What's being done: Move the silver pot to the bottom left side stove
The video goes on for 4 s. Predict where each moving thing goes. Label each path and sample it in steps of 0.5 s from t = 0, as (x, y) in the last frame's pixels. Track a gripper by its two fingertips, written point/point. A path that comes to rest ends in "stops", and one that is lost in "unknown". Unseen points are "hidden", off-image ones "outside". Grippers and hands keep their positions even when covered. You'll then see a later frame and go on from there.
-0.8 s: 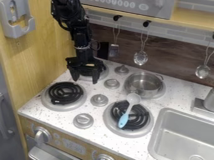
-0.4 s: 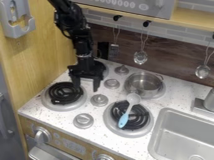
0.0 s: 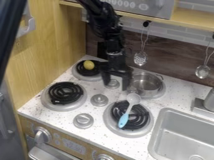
silver pot: (144, 84) (144, 84) (144, 84) (143, 84) (137, 84) (116, 70) (92, 75) (74, 84) (63, 89)
black robot gripper: (106, 85)/(124, 90) (133, 83)/(151, 90) (142, 87)/(158, 97) (143, 90)/(154, 99) (144, 90)/(149, 94) (125, 77)/(127, 79) (104, 81)/(106, 83) (87, 88)/(90, 90) (78, 93)/(80, 95)

